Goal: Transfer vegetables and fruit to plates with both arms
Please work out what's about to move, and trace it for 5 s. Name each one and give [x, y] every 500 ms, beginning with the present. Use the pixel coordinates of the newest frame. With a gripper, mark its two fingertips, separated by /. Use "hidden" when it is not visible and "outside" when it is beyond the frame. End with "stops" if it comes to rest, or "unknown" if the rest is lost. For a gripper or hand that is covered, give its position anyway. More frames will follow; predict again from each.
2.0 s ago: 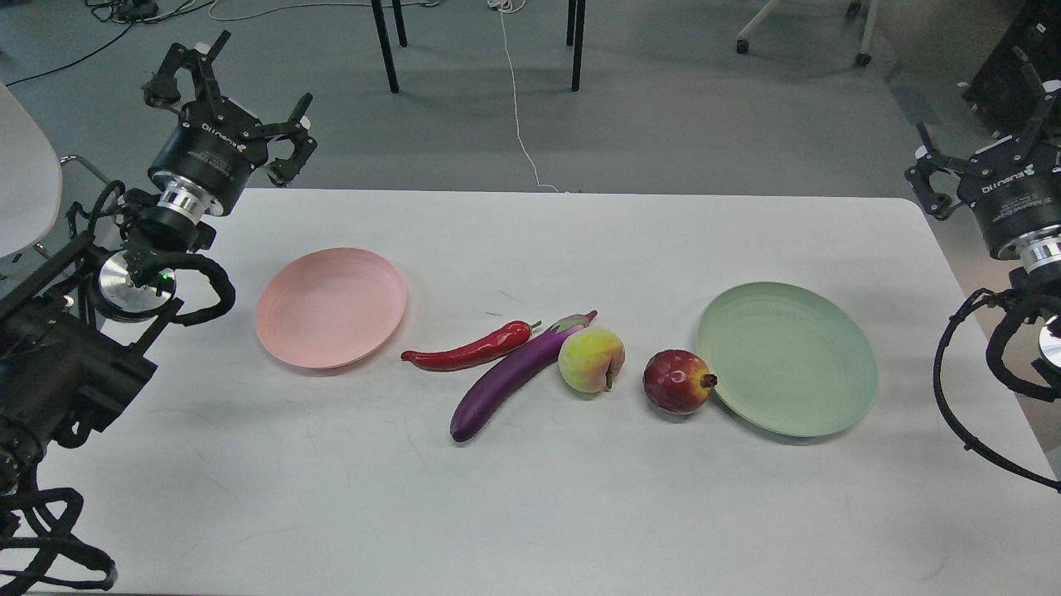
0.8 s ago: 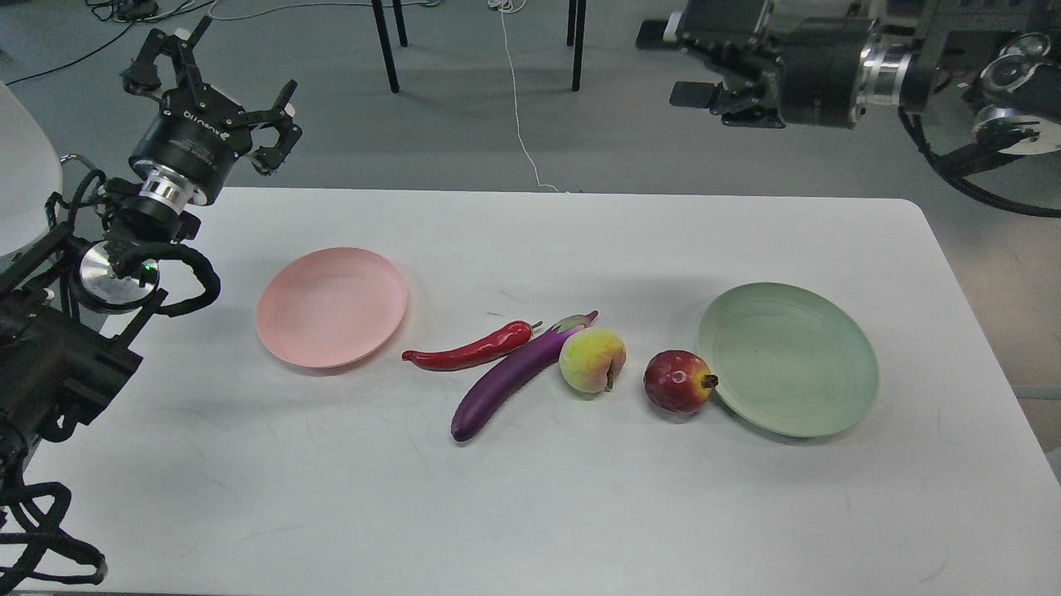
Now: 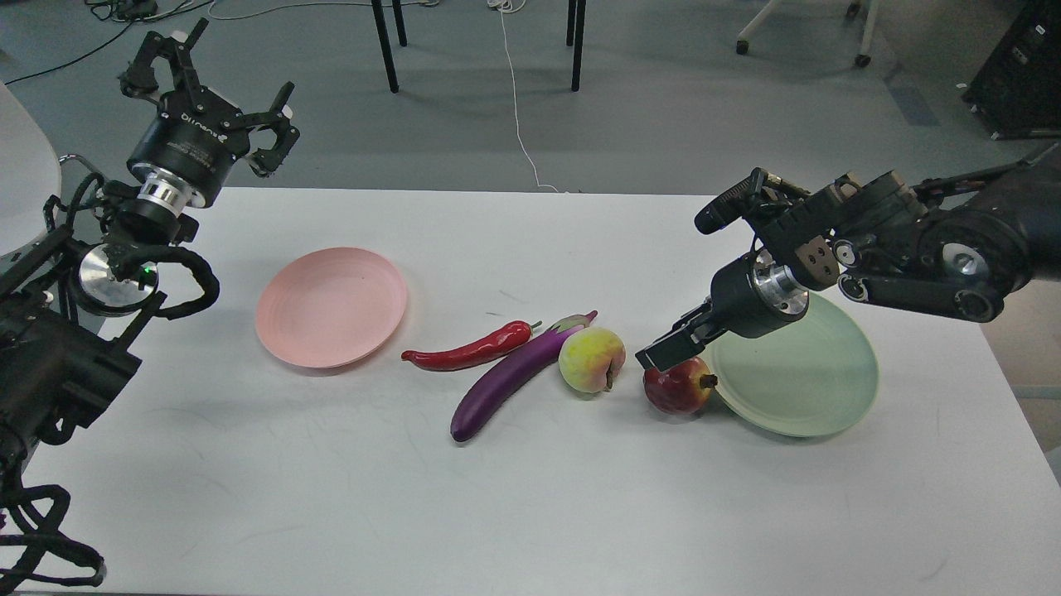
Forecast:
dark red pomegranate: [678, 381] [678, 381] [680, 394] [753, 339] [813, 363] [787, 373] [769, 370] [796, 392] stops
yellow-green peach: [592, 359] [592, 359] [592, 359] [592, 359] [592, 359] [592, 359] [592, 359] [591, 360] [581, 370] [570, 378] [573, 358]
robot's left gripper: [208, 25]/[288, 81] [200, 26]/[281, 83] [206, 29]/[285, 86] [188, 20]/[269, 78] [172, 14]/[255, 74] [149, 8]/[235, 69] [148, 7]/[234, 68] [125, 5]/[213, 67] outside/[188, 58] outside/[177, 59] [74, 5]/[170, 65]
robot's right gripper: [643, 360]/[685, 327] [649, 378]/[689, 344] [652, 393]/[674, 373] [689, 315]/[713, 298] [789, 356]/[823, 347] [779, 355]/[826, 343] [649, 302]/[694, 288] [575, 352]/[618, 329] [553, 360]/[598, 339] [548, 382]/[591, 356] [556, 370]/[583, 353]

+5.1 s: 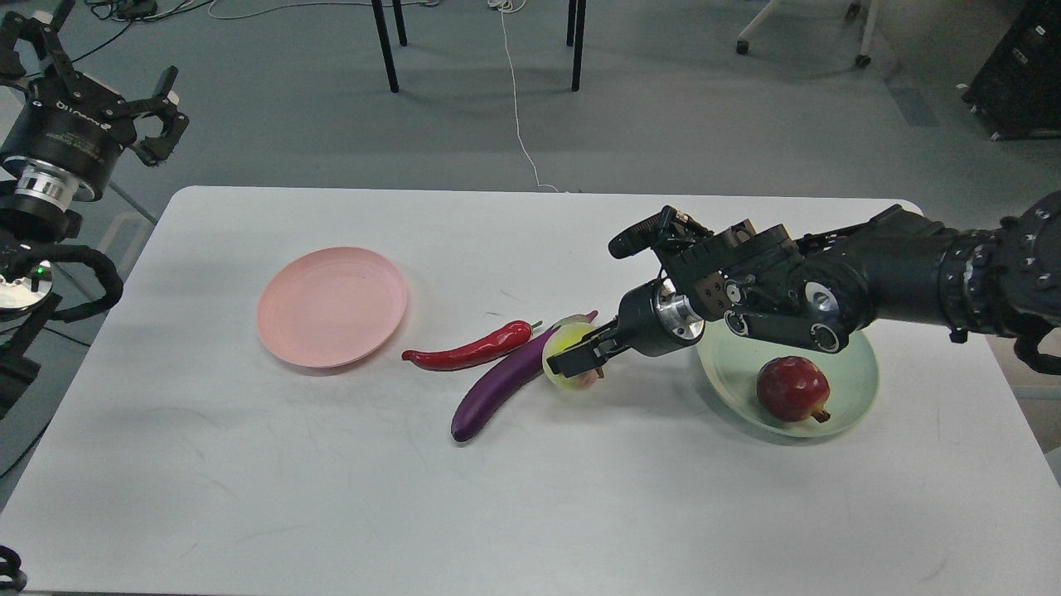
yellow-green peach: [574, 356] [759, 308] [777, 324] [786, 313] [803, 315] stops
robot's left gripper: [74, 5]/[170, 65] outside/[175, 60] [94, 2]/[188, 64] outside/[274, 17] [540, 98]/[505, 131] [604, 370]/[567, 319] [542, 378]/[517, 344] [532, 388]/[523, 376] [529, 342]/[516, 326] [534, 375]/[506, 341] [518, 391]/[509, 381]
robot's right gripper: [560, 356]/[586, 339] [737, 307]/[771, 301] [768, 316]/[820, 309] [763, 210]/[810, 222] [838, 9]/[812, 92] [1036, 38]/[948, 110] outside/[1000, 193] outside/[1003, 184] outside/[1010, 177] stops

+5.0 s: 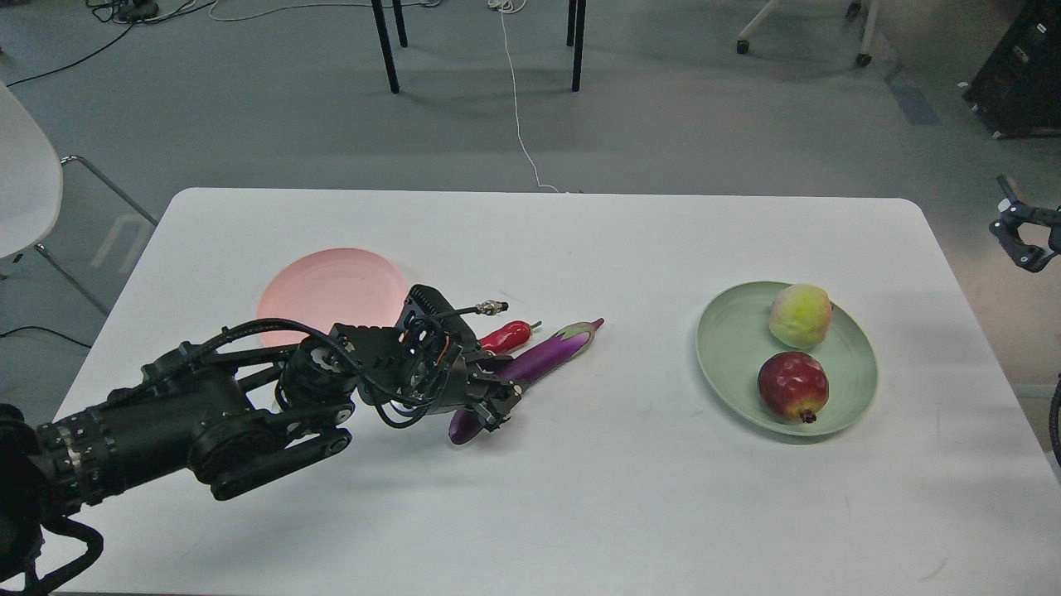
long purple eggplant: [521, 376] [504, 308] [345, 279] [332, 293] [323, 288] [334, 290] [332, 287] [332, 286] [323, 287] stops
red chili pepper: [472, 349] [472, 349] [472, 349] [472, 349] [472, 349] [472, 349] [474, 322] [379, 308] [353, 321] stops
robot's left gripper: [518, 392]/[509, 380] [499, 309]/[492, 303] [350, 296]/[330, 286] [369, 304]/[320, 281] [514, 310]/[475, 283] [504, 357]/[484, 336] [496, 345]/[490, 338] [389, 305]/[378, 298] [387, 319]/[349, 296] [400, 170]/[352, 181] [270, 1]/[316, 80]
robot's right gripper: outside/[1008, 174] outside/[1029, 165] outside/[1029, 161] outside/[1033, 160] outside/[1038, 162] outside/[1039, 159] outside/[1039, 157] outside/[1040, 157] outside/[1046, 155] outside/[1057, 148] outside/[1044, 135]

